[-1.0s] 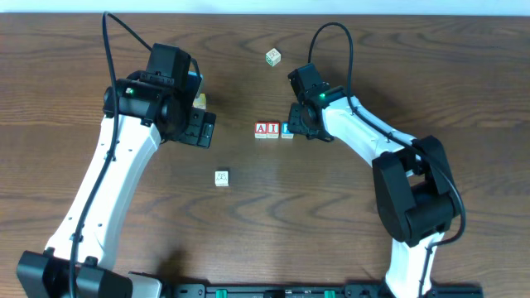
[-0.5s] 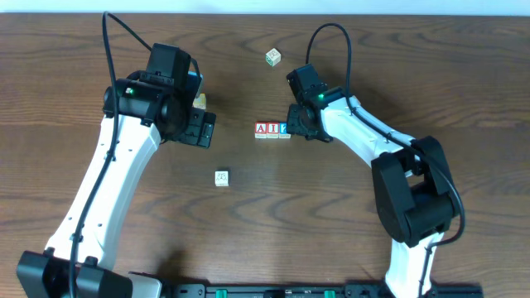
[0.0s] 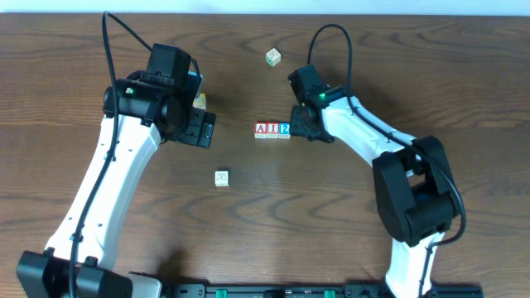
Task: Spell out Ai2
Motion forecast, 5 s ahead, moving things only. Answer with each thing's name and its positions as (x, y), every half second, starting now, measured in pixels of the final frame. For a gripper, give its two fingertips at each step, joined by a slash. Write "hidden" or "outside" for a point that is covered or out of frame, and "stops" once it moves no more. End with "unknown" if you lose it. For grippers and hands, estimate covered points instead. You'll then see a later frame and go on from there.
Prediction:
robot's left gripper: (165, 120)/(206, 132) (165, 120)/(206, 132) (165, 120)/(206, 132) (165, 120)/(206, 132) (165, 120)/(206, 132) (165, 120)/(206, 132) (165, 120)/(206, 132) (163, 119)/(204, 131) (129, 118)/(181, 133) (127, 176)/(172, 180) (123, 168)/(168, 168)
robot's right gripper: (298, 127)/(315, 130) (317, 104)/(360, 105) (326, 126)/(369, 103) (354, 148)/(399, 132) (352, 160)/(399, 140) (364, 164)/(412, 151) (365, 174)/(411, 163) stops

